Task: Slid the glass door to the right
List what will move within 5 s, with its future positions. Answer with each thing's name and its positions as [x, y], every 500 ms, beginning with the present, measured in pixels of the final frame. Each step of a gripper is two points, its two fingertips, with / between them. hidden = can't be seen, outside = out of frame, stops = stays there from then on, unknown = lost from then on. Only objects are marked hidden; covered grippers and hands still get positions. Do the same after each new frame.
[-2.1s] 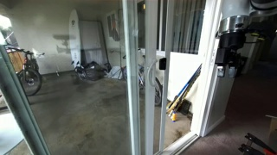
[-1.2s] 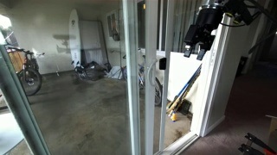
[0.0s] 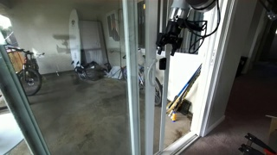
gripper: [171, 56]/[159, 55] [163, 58]/[151, 57] [163, 62]/[152, 62] [164, 62]/[153, 62] [168, 59]/[157, 59] [183, 64]/[173, 65] [176, 59]/[165, 59] [172, 55]/[161, 54] [168, 58]/[157, 56] [167, 62]/[156, 60] [168, 62]/[157, 61]

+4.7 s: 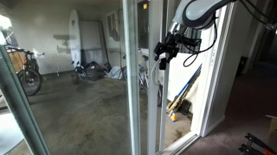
gripper: [167, 62]/[156, 61] [168, 62]/[157, 60] [170, 61]/[159, 58] [179, 64]/[169, 63] [173, 62]/[163, 60] [170, 60]/[160, 57] [168, 61]/[158, 59] [168, 62]/[158, 59] [167, 63]/[156, 60] [166, 67]/[155, 66] [167, 66]/[156, 65]

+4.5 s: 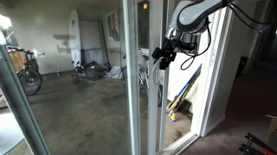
sliding glass door: [80, 77] [81, 77] [84, 77] [86, 77] [89, 76] [95, 76] [107, 75] [126, 75] [139, 74] [152, 74] [160, 73]
gripper: [166, 67]/[155, 66] [167, 66]/[156, 65] [171, 66]/[160, 65] [177, 65]/[166, 63] [184, 64]/[173, 62] [193, 63]/[181, 61] [201, 62]/[189, 60] [208, 62]/[197, 59] [214, 61]/[203, 57] [218, 60]/[208, 56] [220, 61]/[210, 56]

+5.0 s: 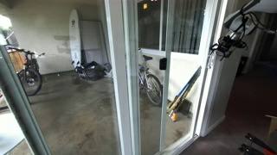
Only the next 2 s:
sliding glass door: [160, 73] [163, 73] [166, 73] stops
gripper: [220, 61]/[210, 56] [221, 61]/[213, 55] [224, 60]/[215, 53] [225, 65]/[215, 61] [214, 67]/[205, 66]

